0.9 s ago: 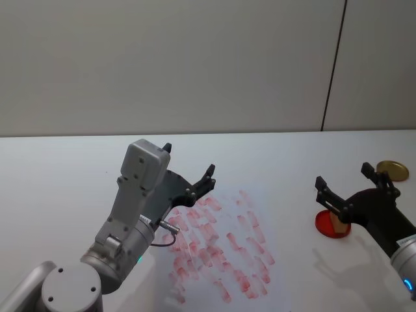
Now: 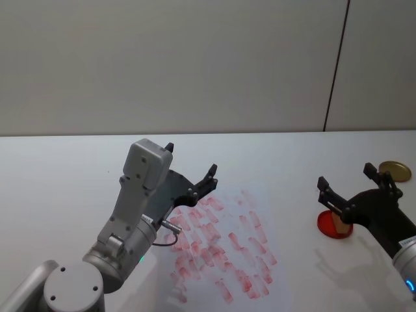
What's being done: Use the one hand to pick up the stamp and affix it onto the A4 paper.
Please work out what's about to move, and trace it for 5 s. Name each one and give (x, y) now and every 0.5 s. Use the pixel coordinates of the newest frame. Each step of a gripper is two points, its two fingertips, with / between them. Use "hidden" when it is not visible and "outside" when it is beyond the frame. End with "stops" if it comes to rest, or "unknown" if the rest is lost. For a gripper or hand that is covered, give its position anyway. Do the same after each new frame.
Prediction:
wooden stamp: (341, 218) (341, 218) (341, 218) (341, 218) (342, 218) (338, 217) (334, 214) (336, 208) (338, 201) (327, 185) (305, 172)
robot's right gripper: (319, 183)/(362, 169) (322, 190)/(366, 180) (326, 203)/(370, 199) (325, 208)/(368, 205) (333, 213)/(360, 211) (333, 215)/(343, 214) (328, 217)/(338, 216) (329, 223)/(338, 222) (332, 214)/(341, 213) (328, 174)/(339, 172) (294, 173)/(304, 171)

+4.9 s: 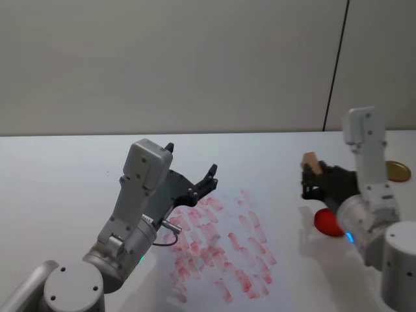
wooden stamp: (312, 168) (276, 187) (240, 205) (236, 205) (233, 205) (230, 199) (241, 159) (284, 158) (314, 175) (331, 194) (330, 205)
white paper with red marks: (222, 250) (222, 250) (222, 250) (218, 248) (214, 247) stops
robot's right gripper: (303, 170)/(313, 168) (255, 190)/(264, 188) (233, 203)/(242, 201) (230, 207)/(238, 205) (227, 212)/(235, 210) (223, 203)/(231, 200) (233, 164)/(242, 162) (277, 159)/(287, 158) (315, 183)/(324, 182) (323, 198)/(333, 198) (320, 211)/(330, 211)

